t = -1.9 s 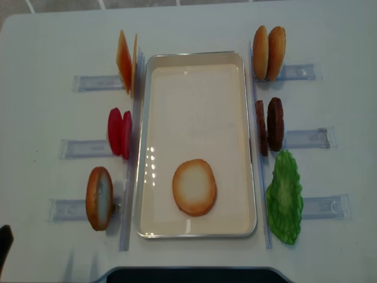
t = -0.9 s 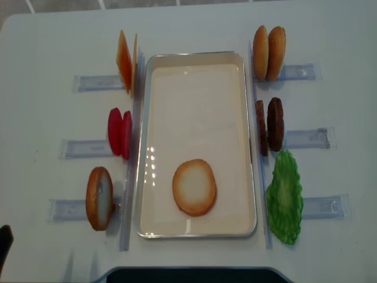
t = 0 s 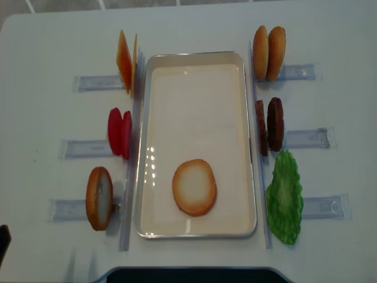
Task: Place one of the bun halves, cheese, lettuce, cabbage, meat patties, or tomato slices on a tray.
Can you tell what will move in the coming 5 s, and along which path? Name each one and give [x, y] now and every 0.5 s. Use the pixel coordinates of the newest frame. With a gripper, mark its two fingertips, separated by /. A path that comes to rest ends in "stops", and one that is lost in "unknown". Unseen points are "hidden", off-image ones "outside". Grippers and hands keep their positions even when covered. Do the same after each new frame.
green lettuce leaf: [287, 196] [287, 196] [287, 196] [287, 196] [287, 196] [287, 196] [287, 196] [287, 196] [287, 196] [285, 184] [231, 180]
right gripper: outside outside outside outside [332, 185]/[350, 192] [295, 186]/[313, 195] [284, 190]/[297, 194] [282, 186]/[296, 189] [287, 186]/[293, 188] [285, 175]/[291, 177] [235, 170]/[240, 173]

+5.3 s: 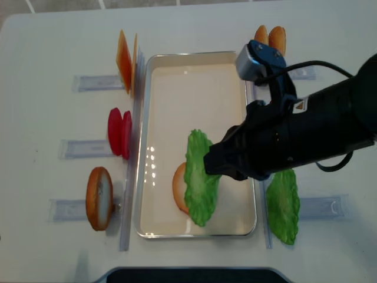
green lettuce leaf: [201, 177] [181, 183] [180, 183] [183, 179] [184, 178] [186, 178] [191, 181] [193, 182] [195, 184] stops
right gripper: [207, 167]/[212, 170] [187, 172]/[192, 175] [185, 172]/[189, 175] [187, 168]/[192, 171] [189, 167]/[193, 170] [194, 160]/[198, 170] [202, 148]/[197, 172] [248, 140]/[244, 167] [306, 133]/[307, 159] [357, 127]/[362, 152] outside

